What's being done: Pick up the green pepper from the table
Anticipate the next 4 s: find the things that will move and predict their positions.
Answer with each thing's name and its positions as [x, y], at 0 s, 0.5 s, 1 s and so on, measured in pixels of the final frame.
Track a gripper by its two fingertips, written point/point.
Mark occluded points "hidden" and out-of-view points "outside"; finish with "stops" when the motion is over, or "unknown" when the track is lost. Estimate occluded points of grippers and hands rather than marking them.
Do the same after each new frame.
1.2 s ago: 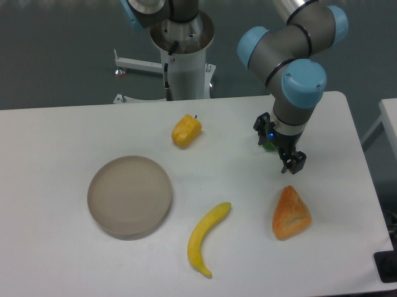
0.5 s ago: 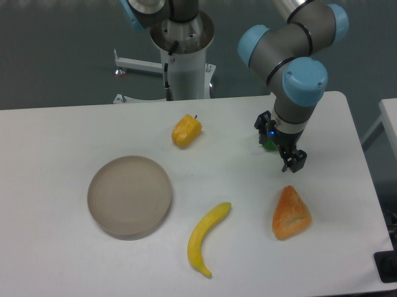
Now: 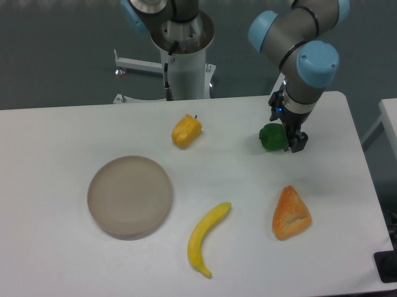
green pepper: [274, 137] [274, 137] [274, 137] [275, 138] [276, 138] [274, 141] [263, 153] [266, 157] [267, 160]
gripper: [287, 151]/[272, 124] [285, 136]/[281, 109] [278, 144]/[274, 117] [276, 149]/[272, 123] [281, 145]/[280, 137] [277, 145]/[273, 138] [265, 158]/[260, 151] [273, 165]/[267, 159] [274, 163]/[270, 156]

